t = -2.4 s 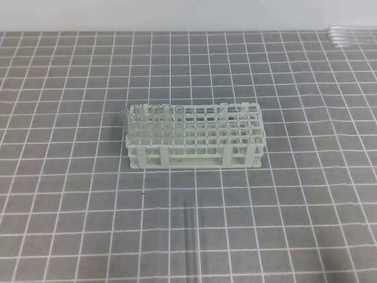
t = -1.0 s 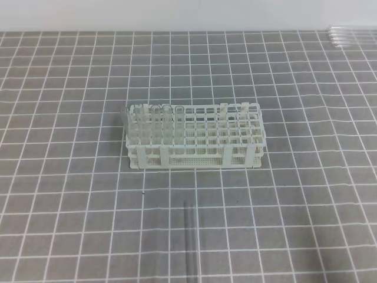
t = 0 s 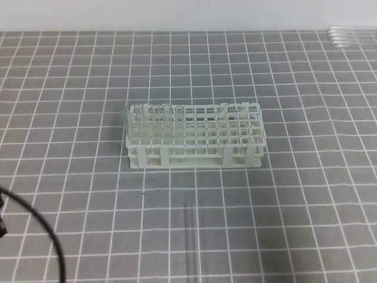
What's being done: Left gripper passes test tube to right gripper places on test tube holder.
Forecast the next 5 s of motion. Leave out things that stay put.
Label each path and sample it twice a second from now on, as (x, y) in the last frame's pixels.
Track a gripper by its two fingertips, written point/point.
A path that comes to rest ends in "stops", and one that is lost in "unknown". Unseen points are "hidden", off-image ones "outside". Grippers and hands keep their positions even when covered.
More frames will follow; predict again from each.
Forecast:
clear glass test tube: (191, 244) (191, 244) (191, 244) (191, 244) (191, 244) (190, 244) (187, 244) (173, 244) (166, 244) stops
left gripper: (5, 232)/(2, 203) (83, 229)/(83, 215) (171, 244)/(172, 234) (230, 260)/(239, 248) (212, 266)/(238, 254) (188, 258)/(228, 253) (168, 252)/(203, 262) (165, 248)/(187, 255) (153, 243)/(187, 257) (146, 243)/(191, 261) (152, 250)/(188, 266)
right gripper: outside outside (373, 231)/(374, 220) (370, 236)/(371, 225) (367, 238)/(369, 227) (367, 238)/(368, 227) (366, 237)/(368, 226) (365, 236)/(366, 225) stops

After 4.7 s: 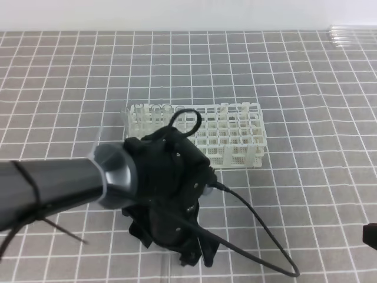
clear glass test tube: (166, 244) (169, 244) (175, 242) (186, 231) (186, 201) (156, 160) (145, 160) (157, 162) (171, 167) (184, 172) (195, 176)
left gripper: (146, 245)/(190, 262) (157, 252)/(186, 264) (165, 252)/(180, 258) (173, 241)/(184, 247) (178, 215)/(186, 216) (154, 190)/(156, 183) (153, 180)/(147, 172) (167, 176)/(155, 167) (182, 181)/(170, 171) (194, 188)/(183, 177) (205, 193)/(194, 182)
right gripper: (363, 237)/(365, 226) (362, 237)/(364, 225) (360, 236)/(362, 224) (359, 237)/(362, 225) (350, 228)/(352, 216) (325, 204)/(326, 192) (260, 177)/(263, 166) (229, 164)/(235, 154) (213, 159)/(226, 146) (199, 158)/(220, 141) (185, 156)/(214, 136)

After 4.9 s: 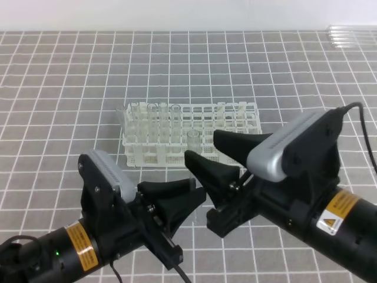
clear glass test tube: (195, 176) (196, 176) (197, 176) (199, 176) (200, 175) (207, 181) (214, 186) (220, 192) (220, 196) (220, 191) (220, 191)
left gripper: (204, 193)/(194, 182) (205, 193)/(194, 182) (206, 194)/(196, 183) (207, 194)/(196, 183) (207, 193)/(196, 182) (166, 217)/(155, 203) (126, 241)/(115, 224) (92, 261)/(81, 244) (84, 272)/(76, 262) stops
right gripper: (187, 156)/(216, 137) (178, 153)/(207, 134) (168, 145)/(197, 127) (173, 142)/(190, 131) (174, 141)/(186, 133) (179, 147)/(191, 138) (185, 152)/(196, 143) (189, 157)/(200, 147) (188, 160)/(200, 151) (189, 156)/(200, 146) (190, 156)/(201, 146)

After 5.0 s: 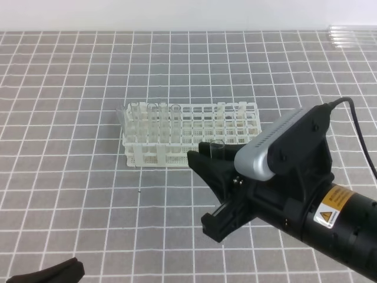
clear glass test tube: (220, 191) (256, 121) (211, 93) (199, 93) (194, 100) (190, 106) (190, 105) (189, 105) (187, 108) (187, 108) (188, 113)
right gripper: (190, 156)/(201, 146) (237, 83)/(252, 76) (201, 53)/(214, 49) (189, 54)/(201, 50) (182, 63)/(194, 59) (177, 70)/(188, 66) (177, 69)/(188, 65) (176, 68)/(186, 65) (173, 74)/(184, 70) (174, 73)/(185, 69) (177, 77)/(187, 74)

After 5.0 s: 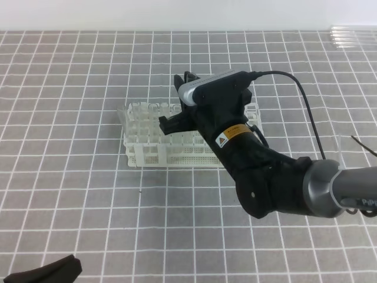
clear glass test tube: (188, 113) (188, 119) (187, 126) (187, 130) stops
right gripper: (177, 77)/(187, 74) (178, 77)/(192, 73) (180, 77)/(196, 72) (213, 99)/(229, 90) (293, 153)/(303, 136) (352, 200)/(358, 183) outside outside outside outside outside

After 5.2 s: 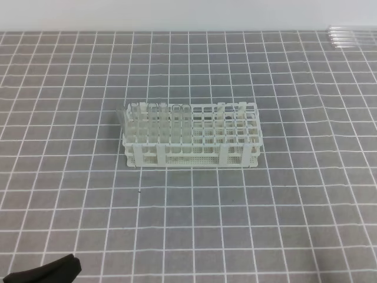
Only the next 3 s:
left gripper: (80, 266)/(72, 256) (68, 254)/(59, 245) (39, 240)/(33, 232) (10, 226)/(6, 219) outside outside (3, 259)/(1, 252)

